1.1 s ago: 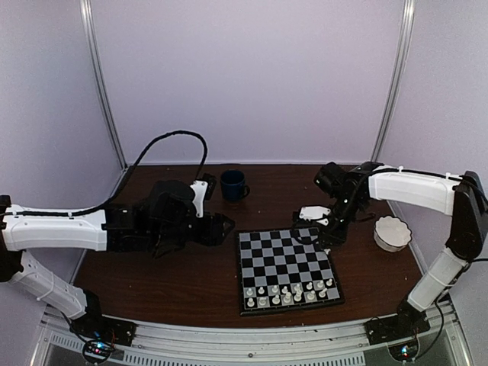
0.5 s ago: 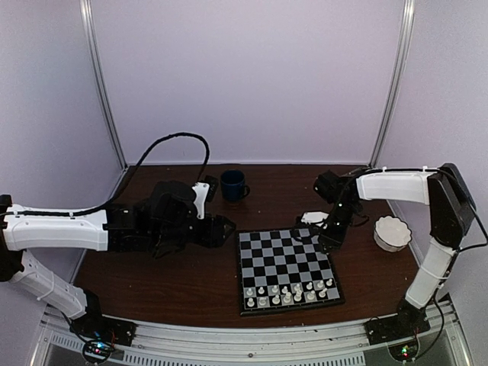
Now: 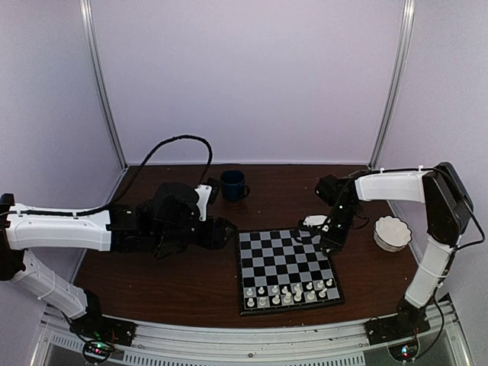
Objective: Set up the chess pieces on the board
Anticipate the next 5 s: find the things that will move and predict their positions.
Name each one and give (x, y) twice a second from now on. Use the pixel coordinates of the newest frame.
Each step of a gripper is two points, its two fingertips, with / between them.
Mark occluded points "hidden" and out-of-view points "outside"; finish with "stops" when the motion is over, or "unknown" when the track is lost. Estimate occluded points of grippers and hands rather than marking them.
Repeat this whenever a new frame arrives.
white chess piece: (327, 251) (323, 244) (318, 237) (311, 231) (310, 230) (311, 231) (311, 231) (324, 245) (341, 263) hidden hidden
robot's left gripper: (219, 225)/(236, 229) (219, 225)/(236, 229) (242, 222)/(258, 226) (292, 221)/(304, 219) (305, 222)/(313, 220) (308, 229)/(313, 227) (311, 230)/(314, 228) (312, 231)/(313, 230) (340, 254)/(342, 256) (340, 277)/(341, 280) (338, 284)/(339, 287)
robot's right gripper: (326, 255)/(330, 247) (328, 254)/(330, 250) (322, 241)/(322, 237) (315, 240)/(315, 236) (314, 239)/(314, 235) (314, 237)/(314, 233) (314, 237)/(314, 233) (322, 239)/(321, 229) (355, 214)/(360, 208) stops

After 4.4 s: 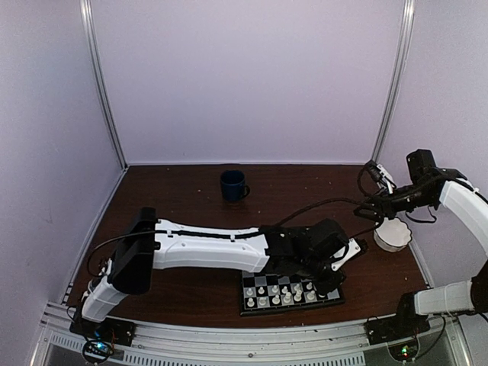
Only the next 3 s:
robot's left gripper: (340, 277)/(341, 280) (338, 282)/(340, 285) (334, 289)/(336, 292) (336, 291)/(338, 293) stops

